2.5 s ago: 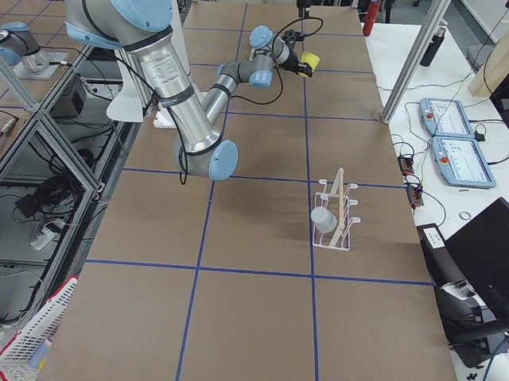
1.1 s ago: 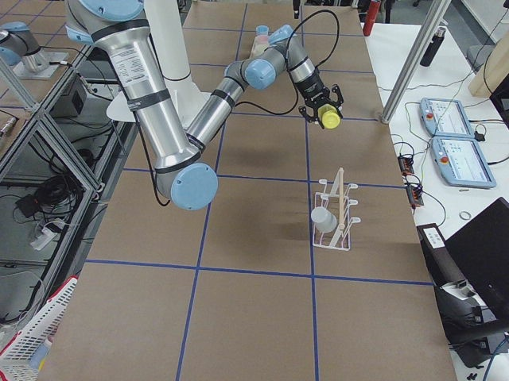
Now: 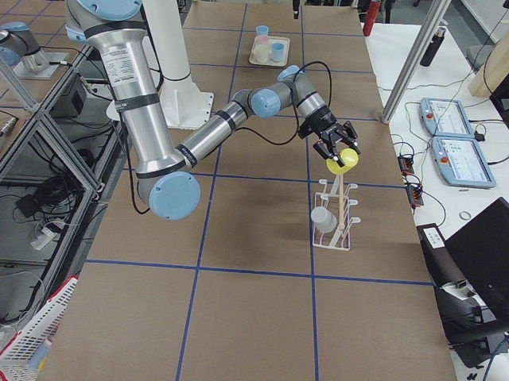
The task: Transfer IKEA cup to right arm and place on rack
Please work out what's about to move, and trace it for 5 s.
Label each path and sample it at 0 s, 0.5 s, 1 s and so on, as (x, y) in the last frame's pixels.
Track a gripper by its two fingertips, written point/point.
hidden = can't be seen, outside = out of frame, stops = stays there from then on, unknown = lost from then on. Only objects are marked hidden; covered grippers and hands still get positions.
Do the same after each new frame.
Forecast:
yellow cup: (343, 161) (339, 170) (335, 179) (330, 187) (329, 189) (328, 191) (327, 196) (324, 204) stops
robot's left gripper: (297, 15)/(296, 19) (296, 16)/(295, 19) (296, 16)/(295, 19) (296, 16)/(295, 19) (295, 16)/(295, 20) (295, 16)/(295, 20) (295, 16)/(295, 20) (295, 16)/(295, 20) (295, 16)/(294, 20) (295, 15)/(293, 21) (289, 24)/(286, 32)
robot's right gripper: (344, 169)/(357, 160) (338, 179)/(352, 169) (332, 186)/(346, 177) (331, 191)/(344, 182) (329, 193)/(342, 185) (328, 195)/(341, 186) (327, 194)/(342, 184) (324, 193)/(343, 181) (326, 179)/(345, 166) (313, 166)/(336, 155) (301, 146)/(323, 143)

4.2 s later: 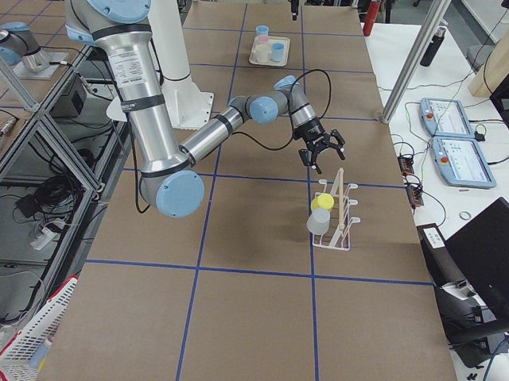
light blue cup: (278, 52) (278, 52) (278, 52) (278, 52) hidden hidden hidden hidden hidden hidden (298, 37)
robot's left gripper: (296, 15)/(294, 20) (293, 18)/(290, 25) (287, 28)/(284, 36) (282, 35)/(279, 43) (281, 38)/(279, 45) (280, 42)/(279, 45) (278, 44)/(278, 44) (281, 40)/(281, 41) (290, 34)/(290, 34) (294, 32)/(294, 32) (294, 28)/(294, 28)
robot's right gripper: (322, 174)/(343, 161) (307, 158)/(330, 150) (299, 136)/(318, 138) (300, 120)/(314, 129) (300, 116)/(313, 126) (299, 116)/(313, 126) (299, 116)/(313, 126) (299, 116)/(312, 125) (299, 112)/(313, 121) (303, 96)/(319, 105) (301, 75)/(317, 82)

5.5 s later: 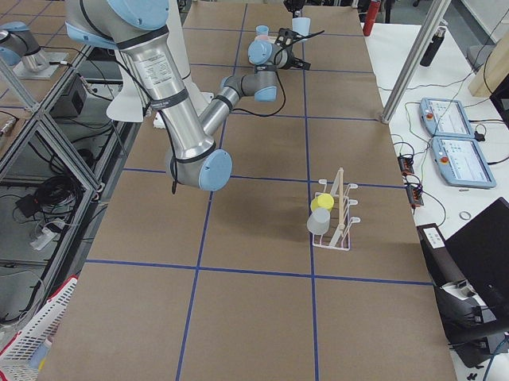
light blue cup: (301, 28) (298, 27) (295, 29) (290, 31) (287, 33) (285, 34) (284, 35) (284, 35) (284, 35) (284, 36) (287, 39)
robot's left gripper: (295, 22)/(295, 22) (294, 20)/(294, 19) (288, 23)/(288, 23) (284, 26)/(284, 26) (282, 27)/(282, 27) (280, 29)/(280, 29) (280, 29)/(280, 29) (280, 30)/(280, 30) (280, 30)/(280, 30) (279, 29)/(280, 29) (276, 29)/(284, 26)
robot's right gripper: (291, 61)/(308, 66) (282, 53)/(299, 57) (278, 49)/(295, 51) (278, 48)/(295, 49) (277, 47)/(295, 48) (277, 46)/(295, 47) (277, 46)/(295, 46) (280, 45)/(295, 45) (280, 45)/(293, 46) stops

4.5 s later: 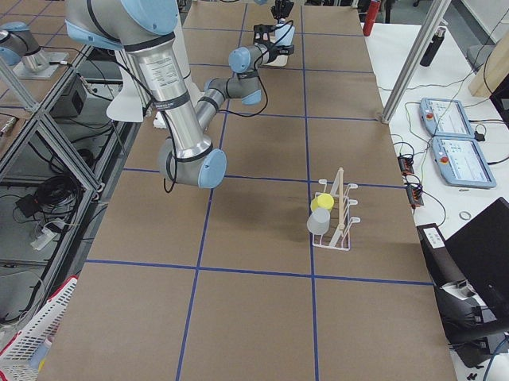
light blue cup: (284, 36) (287, 39) (291, 42) (298, 54) (309, 74) (320, 94) (330, 110) (333, 128) (326, 146) (324, 156) (327, 158)
robot's right gripper: (281, 47)/(293, 47) (281, 48)/(293, 49) (283, 53)/(294, 54) (290, 62)/(301, 62) (302, 81)/(316, 81) (317, 102)/(332, 99) (332, 121)/(348, 111) (334, 137)/(348, 126) (326, 154)/(339, 144) (326, 160)/(338, 150) (330, 163)/(341, 154)

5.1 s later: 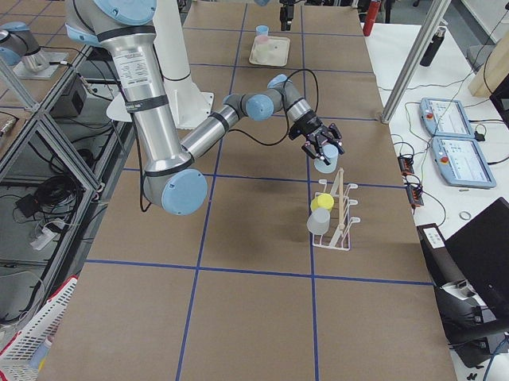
light blue cup: (327, 159) (328, 164) (329, 169) (327, 174) (324, 179) (320, 185) stops
robot's left gripper: (283, 31)/(287, 30) (283, 31)/(287, 30) (283, 31)/(288, 30) (283, 31)/(288, 30) (283, 31)/(288, 30) (283, 31)/(288, 31) (284, 32)/(288, 32) (285, 34)/(285, 36) (283, 31)/(279, 35) (276, 21)/(271, 28) (267, 19)/(263, 26)
robot's right gripper: (330, 164)/(342, 155) (333, 175)/(344, 165) (333, 177)/(345, 167) (333, 179)/(344, 169) (333, 181)/(344, 170) (329, 180)/(346, 165) (325, 176)/(343, 162) (312, 167)/(334, 156) (303, 149)/(323, 148) (300, 134)/(316, 140) (301, 121)/(315, 130)

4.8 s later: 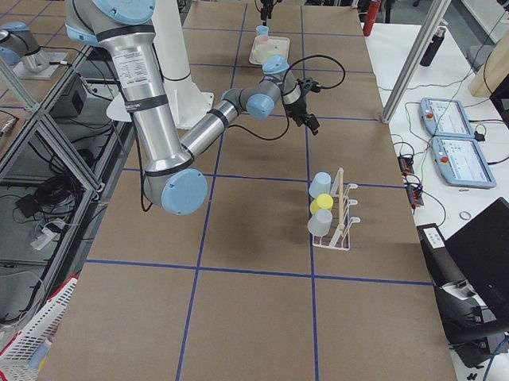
light blue cup: (262, 33) (262, 33) (262, 33) (262, 33) (269, 28) (276, 24) (290, 22) (300, 20) (303, 13) (296, 12) (292, 14)
robot's left gripper: (270, 19)/(265, 26) (267, 20)/(262, 27) (267, 22)/(263, 28) (265, 26)/(264, 28) (265, 26)/(265, 27) (278, 16)/(278, 16) (291, 15)/(291, 15) (298, 13)/(298, 13) (299, 6)/(299, 6) (294, 4)/(294, 4) (288, 7)/(289, 7)
robot's right gripper: (300, 126)/(315, 134) (301, 118)/(314, 128) (301, 118)/(313, 127) (300, 118)/(313, 127) (300, 118)/(313, 127) (299, 112)/(313, 122) (300, 103)/(314, 112) (304, 87)/(319, 96) (296, 67)/(311, 75) (282, 54)/(298, 59) (277, 46)/(293, 51)

